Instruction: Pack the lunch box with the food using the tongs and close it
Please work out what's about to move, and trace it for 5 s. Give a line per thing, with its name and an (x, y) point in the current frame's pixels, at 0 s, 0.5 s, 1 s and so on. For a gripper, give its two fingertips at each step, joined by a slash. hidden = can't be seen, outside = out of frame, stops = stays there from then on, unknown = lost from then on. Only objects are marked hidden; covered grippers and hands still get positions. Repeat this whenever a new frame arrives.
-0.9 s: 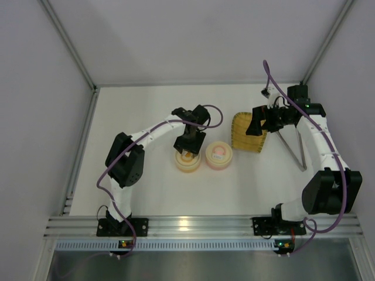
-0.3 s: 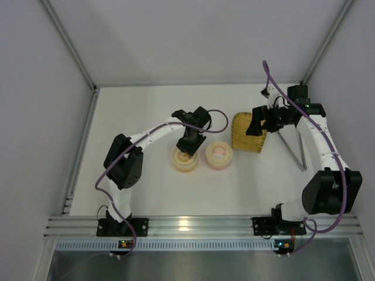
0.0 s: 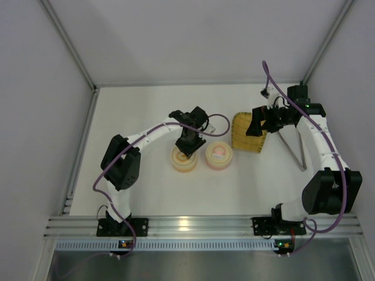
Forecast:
robot's left gripper: (184, 153)/(189, 158) (186, 145)/(197, 159) (169, 115)/(178, 120) (173, 119)/(179, 122) (171, 120)/(178, 122) (171, 120)/(177, 122) (172, 121)/(177, 122) (170, 120)/(176, 121) (169, 120)/(175, 120) (168, 120)/(174, 120) (163, 124)/(169, 122)
robot's right gripper: (247, 133)/(261, 128) (247, 133)/(261, 127) (231, 148)/(233, 130) (229, 158)/(220, 143) (226, 159)/(216, 146) (228, 161)/(217, 149) (225, 158)/(214, 145) (225, 157)/(213, 145) (224, 157)/(213, 148) (222, 155)/(213, 147) (217, 157)/(214, 148)

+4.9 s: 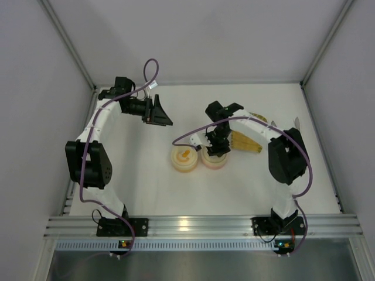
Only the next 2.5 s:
round container with orange lid tab: (184, 158) (180, 159) (173, 157) (168, 157) stops
round container with pink lid tab: (214, 156) (208, 160) (200, 158) (195, 157) stops
robot's left gripper: (166, 124)/(172, 123) (160, 122)/(167, 121) (147, 125)/(155, 121) (142, 128)/(151, 125) (137, 127)/(148, 125) (121, 119)/(138, 119)
robot's right gripper: (219, 156)/(214, 147) (212, 161)/(210, 151) (202, 161)/(201, 151) (196, 157)/(195, 148) (194, 160)/(194, 140) (242, 121)/(259, 112)

